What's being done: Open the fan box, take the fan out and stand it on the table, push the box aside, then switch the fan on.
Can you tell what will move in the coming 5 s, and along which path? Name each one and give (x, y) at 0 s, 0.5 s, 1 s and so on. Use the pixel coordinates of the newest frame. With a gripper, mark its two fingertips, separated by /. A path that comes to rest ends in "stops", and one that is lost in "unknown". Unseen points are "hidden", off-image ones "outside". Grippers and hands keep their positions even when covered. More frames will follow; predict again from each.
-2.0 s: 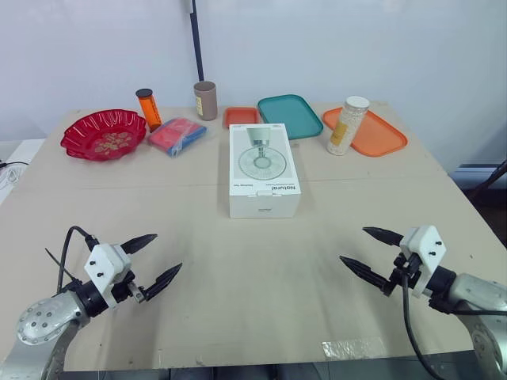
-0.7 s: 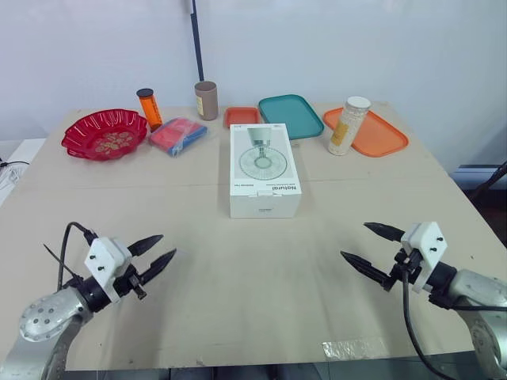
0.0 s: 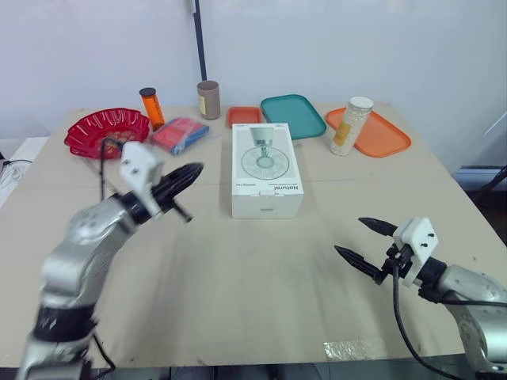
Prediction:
left gripper: (201, 164)/(204, 166) (238, 164)/(240, 166) (252, 168)/(254, 170) (253, 169)/(255, 172) (253, 169)/(256, 172) (254, 169)/(257, 172) (255, 170)/(258, 173) (257, 172)/(259, 174) (258, 174)/(260, 176) stops
right gripper: (358, 218)/(334, 245) (355, 218)/(330, 244) (350, 213)/(325, 239) (324, 183)/(298, 212) (296, 172)/(274, 202) (290, 170)/(267, 199) (288, 167)/(265, 195) (289, 165)/(266, 193) stops

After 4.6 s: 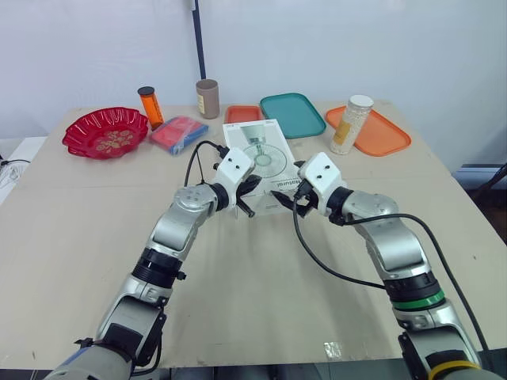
right gripper: (293, 163)/(270, 191) (292, 165)/(269, 192) (291, 165)/(268, 192) (291, 159)/(267, 186) (290, 155)/(266, 182) (297, 163)/(274, 191) (299, 177)/(279, 206) (297, 192)/(279, 221) (301, 201)/(283, 230) (305, 198)/(286, 223) (300, 198)/(279, 218)

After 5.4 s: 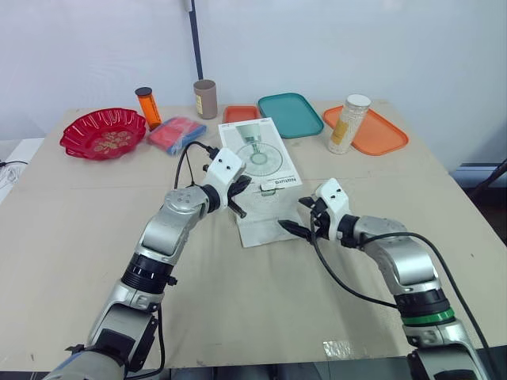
left gripper: (250, 177)/(252, 179) (242, 167)/(245, 169) (230, 157)/(233, 160) (214, 162)/(216, 165) (201, 173)/(203, 176) (209, 169)/(212, 172) (241, 169)/(243, 171) (242, 171)/(244, 173) stops
right gripper: (298, 200)/(277, 221) (297, 204)/(276, 227) (294, 205)/(274, 230) (288, 190)/(268, 215) (281, 170)/(261, 192) (281, 165)/(259, 182) (281, 167)/(258, 185) (277, 173)/(257, 201) (265, 212)/(260, 219) (253, 209)/(252, 212) (266, 209)/(265, 211)

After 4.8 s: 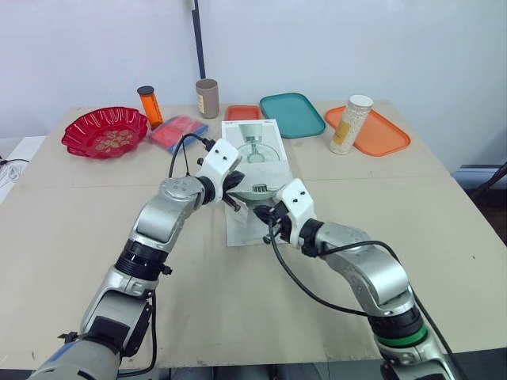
left gripper: (243, 173)/(245, 175) (244, 173)/(245, 176) (245, 173)/(246, 176) (244, 174)/(246, 176) (243, 174)/(245, 177) (242, 174)/(244, 177) (243, 180)/(245, 183) (246, 191)/(248, 194) (249, 201)/(251, 204) (246, 199)/(249, 202) (227, 204)/(229, 207)
right gripper: (255, 207)/(253, 210) (283, 211)/(281, 214) (303, 208)/(301, 210) (298, 193)/(297, 196) (295, 180)/(293, 182) (294, 167)/(291, 170) (286, 163)/(284, 166) (274, 165)/(272, 167) (262, 167)/(260, 169) stops

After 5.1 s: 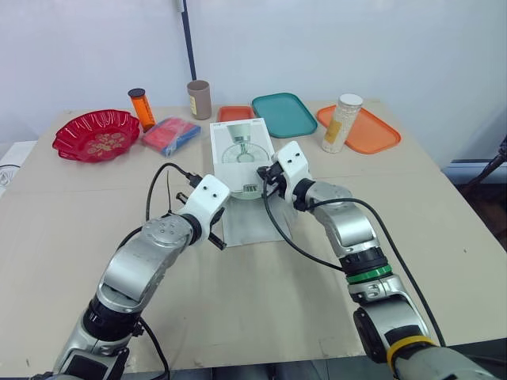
left gripper: (222, 206)/(224, 209) (212, 202)/(214, 204) (213, 191)/(215, 194) (212, 185)/(215, 188) (209, 193)/(211, 195) (199, 204)/(201, 207) (207, 209)/(208, 212) (230, 211)/(232, 215) (214, 221)/(209, 227) (212, 227)/(204, 234) (234, 217)/(228, 225)
right gripper: (258, 168)/(257, 170) (257, 169)/(256, 171) (258, 169)/(257, 171) (258, 169)/(257, 171) (257, 170)/(255, 172) (255, 172)/(254, 175) (254, 174)/(252, 177) stops

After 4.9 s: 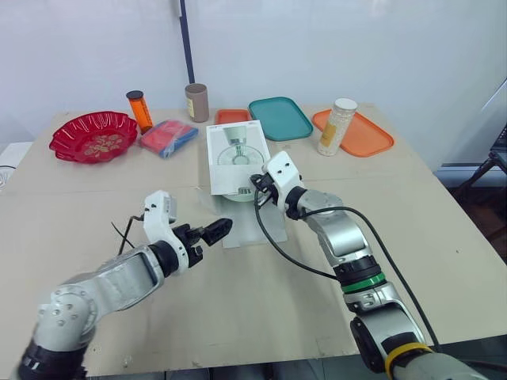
white fan box: (244, 176) (244, 176) (244, 176) (244, 176) (244, 176) (244, 176) (244, 176) (246, 175) (241, 177) (231, 185) (232, 186)
mint green desk fan: (242, 175) (242, 175) (242, 175) (242, 175) (242, 175) (242, 175) (242, 175) (242, 174) (238, 179) (229, 192) (230, 193)
left gripper: (232, 221)/(225, 228) (240, 203)/(238, 212) (250, 202)/(248, 211) (251, 192)/(248, 203) (252, 184)/(249, 196) (251, 187)/(250, 195) (249, 190)/(249, 192) (249, 190)/(249, 192) (241, 197)/(242, 199) (241, 213)/(242, 215) (236, 213)/(236, 218)

